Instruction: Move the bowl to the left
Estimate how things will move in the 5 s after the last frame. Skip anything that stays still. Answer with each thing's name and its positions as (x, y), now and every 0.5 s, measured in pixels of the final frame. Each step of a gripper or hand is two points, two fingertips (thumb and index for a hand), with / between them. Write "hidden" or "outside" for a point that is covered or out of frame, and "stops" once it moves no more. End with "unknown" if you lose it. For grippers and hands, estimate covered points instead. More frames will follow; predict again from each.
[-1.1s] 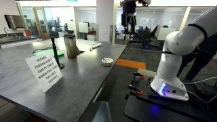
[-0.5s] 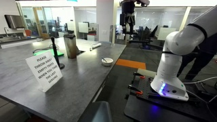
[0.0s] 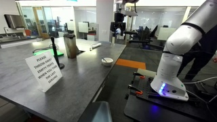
white bowl: (107, 62) (107, 62) (107, 62) (107, 62) (107, 62) (107, 62) (107, 62) (105, 61) (97, 61) (94, 61) (92, 63)
blue pen: (105, 60) (105, 60) (105, 60) (105, 60) (105, 60) (105, 61) (105, 61) (102, 60) (94, 59) (91, 60) (89, 62)
human hand on the left: outside outside (195, 35)/(196, 37) (193, 35)/(192, 38) (192, 35)/(191, 38) stops
gripper: (121, 36)/(114, 36) (114, 46)/(108, 49) (109, 53)/(104, 57) (108, 59)/(104, 63) (107, 61)/(103, 64) (105, 63)/(103, 65) (105, 63)/(104, 64) (103, 63)/(102, 64) (94, 63)/(94, 64) (91, 64)/(91, 65) (89, 66)/(88, 66)

